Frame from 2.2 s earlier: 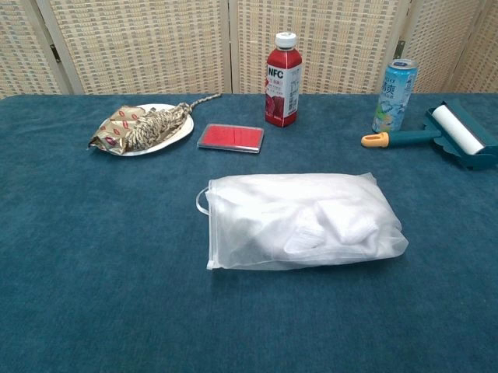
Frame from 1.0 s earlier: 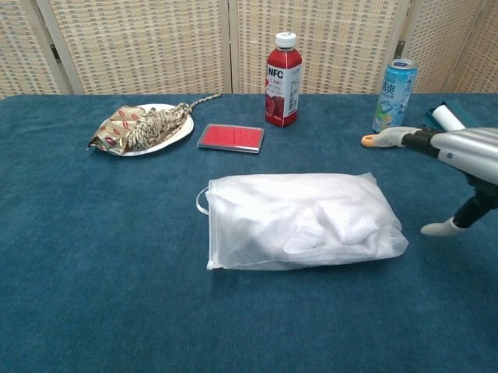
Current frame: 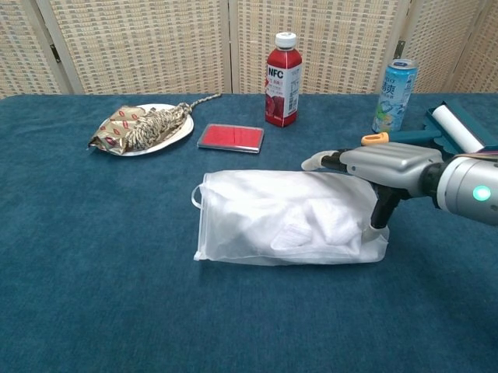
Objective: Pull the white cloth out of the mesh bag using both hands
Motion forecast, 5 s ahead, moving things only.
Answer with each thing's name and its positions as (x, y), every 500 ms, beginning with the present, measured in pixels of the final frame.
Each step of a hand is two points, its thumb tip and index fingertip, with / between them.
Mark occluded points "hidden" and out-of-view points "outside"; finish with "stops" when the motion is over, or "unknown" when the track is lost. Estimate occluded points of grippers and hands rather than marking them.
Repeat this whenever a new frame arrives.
translucent mesh bag: (291, 218) (288, 216) (283, 207) (276, 180) (264, 120) (243, 92) (223, 80) (208, 80) (190, 82) (180, 84) (182, 85)
white cloth: (288, 214) (285, 212) (277, 204) (271, 177) (259, 117) (237, 89) (217, 77) (203, 77) (186, 79) (176, 81) (177, 82)
left robot hand: outside outside outside outside outside (10, 103)/(32, 31) (38, 81)/(58, 14) (63, 72)/(85, 4) (77, 79)/(99, 10) (84, 78)/(101, 25) (95, 67)/(100, 37)
right robot hand: (363, 239)/(302, 166) (358, 240)/(296, 173) (339, 228)/(305, 184) (331, 202)/(302, 152) (337, 158)/(303, 91) (327, 139)/(289, 62) (311, 131)/(275, 48) (301, 131)/(265, 47) (289, 132)/(251, 46) (280, 134)/(241, 50) (280, 135)/(242, 53)

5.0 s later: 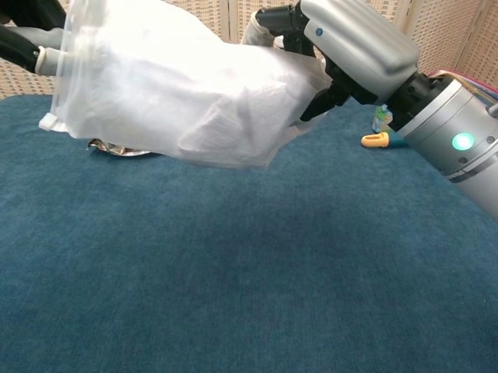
translucent mesh bag: (182, 85) (205, 92) (237, 117) (179, 193) (177, 201) (177, 203) (177, 204) (177, 204) (177, 203) (182, 199) (214, 184)
white cloth: (177, 82) (188, 90) (202, 110) (154, 183) (154, 192) (155, 194) (155, 194) (155, 194) (154, 196) (155, 193) (160, 183)
left robot hand: (95, 67)/(100, 37) (89, 72)/(83, 54) (68, 88)/(62, 75) (72, 126)/(68, 113) (73, 143)/(69, 131) (75, 145)/(71, 133) (76, 146)/(72, 134) (76, 146)/(72, 134) (73, 150)/(69, 139) (68, 152)/(64, 141) (56, 152)/(50, 141)
right robot hand: (280, 135)/(242, 53) (294, 138)/(258, 61) (317, 158)/(272, 84) (336, 164)/(292, 70) (331, 185)/(314, 154) (301, 191)/(287, 166) (287, 177)/(277, 162) (270, 191)/(256, 169) (261, 193)/(249, 175) (259, 190)/(250, 175) (293, 174)/(284, 160)

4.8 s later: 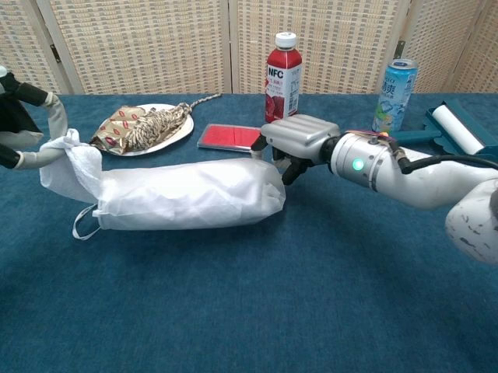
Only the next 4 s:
translucent mesh bag: (190, 195) (251, 167) (317, 148) (358, 132) (384, 125) (395, 152) (394, 168) stops
white cloth: (159, 189) (162, 173) (164, 171) (165, 177) (164, 181) (165, 199) (165, 204) stops
left robot hand: (65, 152)/(59, 141) (42, 154)/(36, 142) (30, 153)/(22, 142) (18, 152)/(10, 141) (11, 153)/(3, 140) outside outside outside outside
right robot hand: (265, 185)/(258, 171) (335, 157)/(323, 144) (413, 132)/(402, 118) (457, 117)/(448, 107) (482, 110)/(472, 100) (496, 109)/(468, 40) outside outside outside

